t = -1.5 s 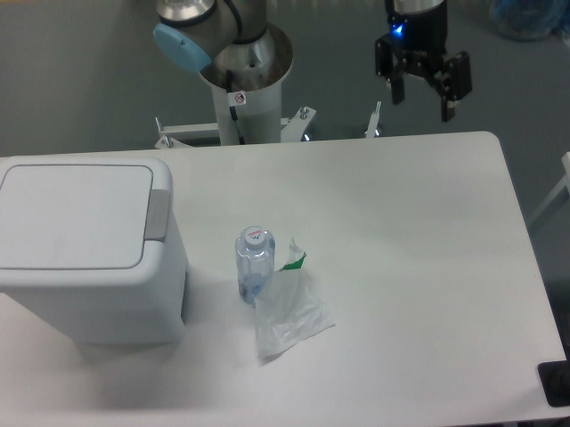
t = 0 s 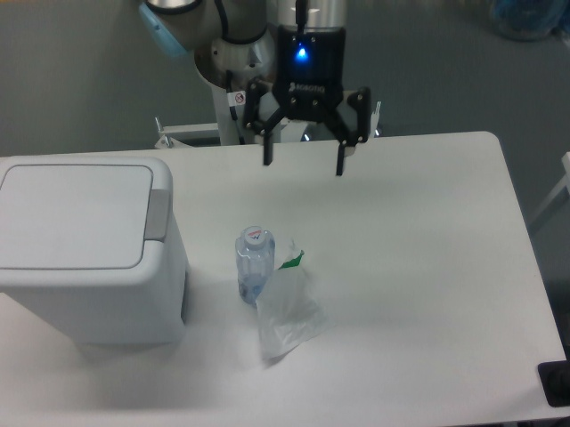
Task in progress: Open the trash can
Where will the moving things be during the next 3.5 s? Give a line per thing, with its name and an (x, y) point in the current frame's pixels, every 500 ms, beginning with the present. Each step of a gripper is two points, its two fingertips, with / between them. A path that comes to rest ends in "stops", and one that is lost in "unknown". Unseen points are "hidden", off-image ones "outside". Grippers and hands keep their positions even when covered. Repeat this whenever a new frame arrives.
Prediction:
white trash can lid: (73, 216) (73, 216) (73, 216) (73, 216) (73, 216) (60, 211) (38, 201) (15, 191)
gripper: (335, 171)/(268, 162) (277, 220)/(205, 210) (237, 233)/(168, 220) (229, 234)/(162, 219) stops

